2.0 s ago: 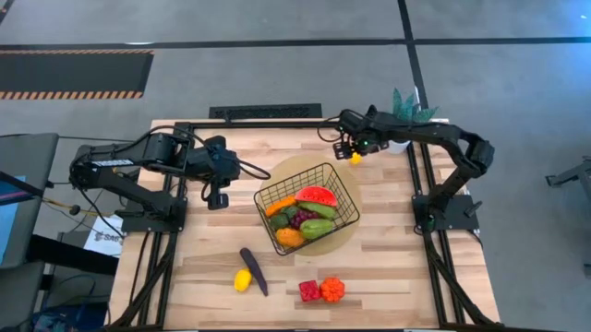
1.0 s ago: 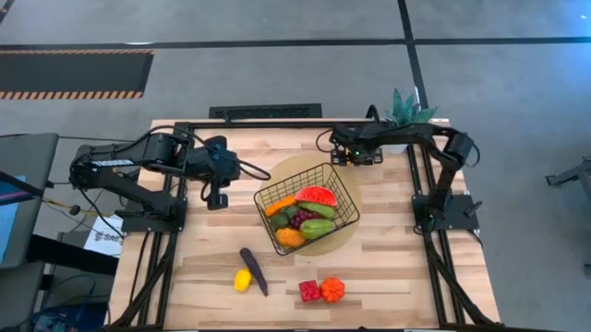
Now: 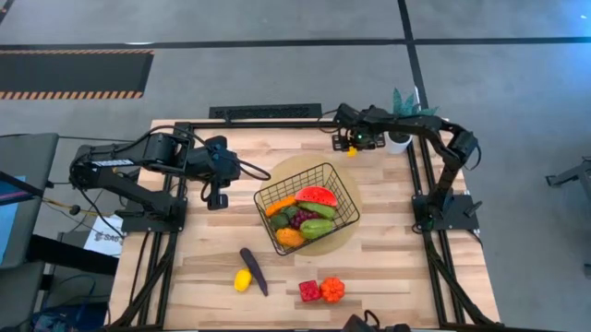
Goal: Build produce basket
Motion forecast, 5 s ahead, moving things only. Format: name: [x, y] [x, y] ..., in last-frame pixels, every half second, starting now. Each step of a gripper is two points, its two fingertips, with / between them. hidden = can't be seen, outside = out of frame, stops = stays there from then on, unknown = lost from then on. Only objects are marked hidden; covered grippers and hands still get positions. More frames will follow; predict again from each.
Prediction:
yellow bell pepper: [351, 149] [349, 148] [351, 148] [349, 145] [347, 142] [325, 169] [312, 199] stops
robot's right gripper: [347, 149]/[362, 148] [342, 149]/[356, 148] [346, 157]/[355, 156] [346, 159]/[353, 158] [342, 154]/[349, 153] [323, 182]/[328, 179] [309, 215]/[315, 211] [316, 221]/[322, 217] [315, 220]/[325, 214] [307, 219]/[319, 212] [308, 246]/[319, 238]

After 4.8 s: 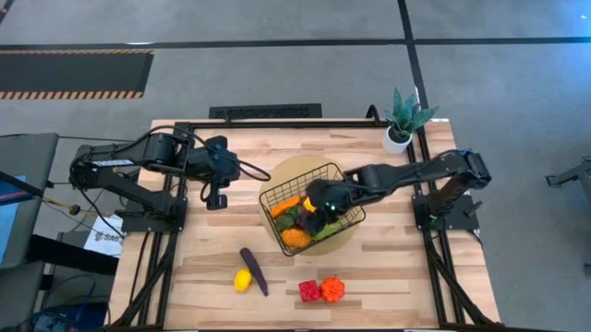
purple eggplant: [255, 270] [255, 270] [255, 270] [255, 270] [255, 270] [255, 270] [255, 270] [261, 270] [271, 264] [271, 267] [284, 259]
robot's left gripper: [238, 179]/[238, 179] [218, 187]/[218, 187] [236, 232]/[236, 232] [243, 258]/[242, 262] [249, 254]/[243, 263] [249, 254]/[242, 262] [248, 253]/[241, 260] [252, 251]/[245, 259] [256, 253]/[253, 258] [252, 260]/[252, 260] [247, 265]/[247, 265]
robot's right gripper: [303, 229]/[313, 221] [314, 257]/[324, 249] [326, 274]/[331, 264] [341, 311]/[343, 298] [344, 318]/[343, 304] [347, 323]/[343, 307] [344, 318]/[341, 303] stops

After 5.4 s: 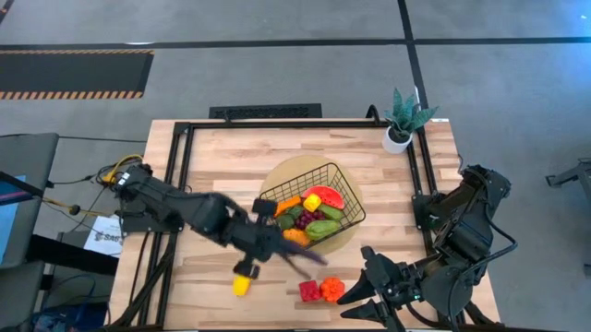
purple eggplant: [297, 250] [312, 189] [307, 187] [299, 186] [298, 191] [297, 195] [297, 195] [297, 195] [296, 197] stops
robot's left gripper: [275, 243]/[275, 243] [291, 192]/[291, 193] [289, 193]/[289, 193] [283, 196]/[283, 196] [279, 202]/[279, 202] [280, 204]/[280, 204] [280, 204]/[280, 204] [280, 202]/[280, 203] [281, 206]/[282, 206] [281, 205]/[282, 207] [284, 200]/[288, 208]
robot's right gripper: [342, 316]/[339, 303] [338, 312]/[336, 299] [339, 311]/[337, 297] [340, 308]/[338, 295] stops

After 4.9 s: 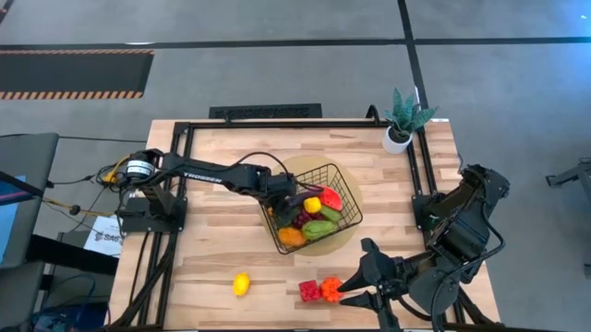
robot's left gripper: [282, 201]/[286, 209] [280, 195]/[285, 205] [246, 192]/[251, 204] [213, 218]/[222, 228] [216, 246]/[226, 252] [223, 252]/[233, 258] [217, 259]/[233, 265] [225, 274]/[241, 281] [231, 281]/[247, 288] stops
robot's right gripper: [340, 304]/[339, 291] [337, 282]/[337, 270] [353, 238]/[357, 230] [358, 231]/[363, 223] [360, 234]/[364, 226] [360, 235]/[364, 226] [364, 242]/[367, 232] stops

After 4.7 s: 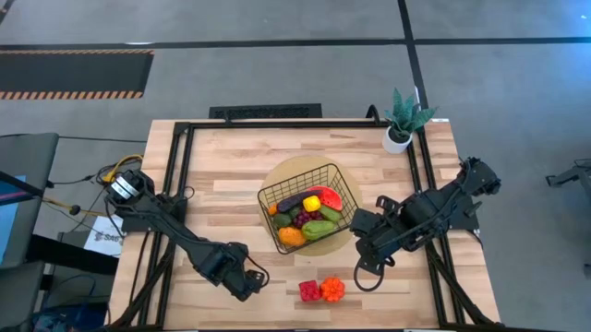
yellow lemon: hidden hidden hidden hidden hidden hidden [263, 207] [274, 204] [291, 199] [308, 193] [316, 196]
robot's left gripper: [233, 277]/[250, 283] [233, 278]/[249, 284] [230, 284]/[246, 290] [238, 284]/[254, 291] [241, 279]/[256, 286] [245, 280]/[252, 286] [245, 218]/[252, 227] [286, 190]/[289, 199] [294, 192]/[294, 201] [308, 191]/[307, 200] [317, 200]/[317, 209]
robot's right gripper: [364, 242]/[367, 232] [364, 242]/[367, 232] [363, 242]/[366, 233] [361, 246]/[364, 236] [358, 250]/[361, 240] [356, 251]/[358, 242] [354, 247]/[356, 238] [351, 243]/[354, 235] [351, 212]/[352, 211] [358, 183]/[358, 183] [356, 180]/[356, 180]

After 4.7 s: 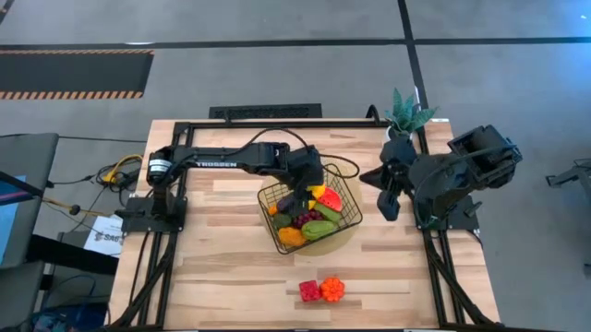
yellow lemon: [315, 191] [317, 199] [319, 207] stops
robot's left gripper: [315, 188]/[314, 198] [321, 202]/[320, 211] [321, 207]/[320, 215] [318, 208]/[318, 218] [321, 205]/[321, 218] [310, 197]/[311, 212] [266, 187]/[271, 203] [245, 214]/[253, 230] [237, 229]/[243, 246] [228, 235]/[232, 253] [225, 239]/[229, 257]
robot's right gripper: [359, 178]/[360, 178] [357, 183]/[357, 182] [356, 183]/[356, 183] [357, 190]/[357, 189] [357, 190]/[358, 189] [364, 208]/[364, 207] [362, 224]/[362, 223] [342, 264]/[342, 262] [343, 300]/[348, 287] [312, 309]/[320, 294] [312, 298]/[321, 284]

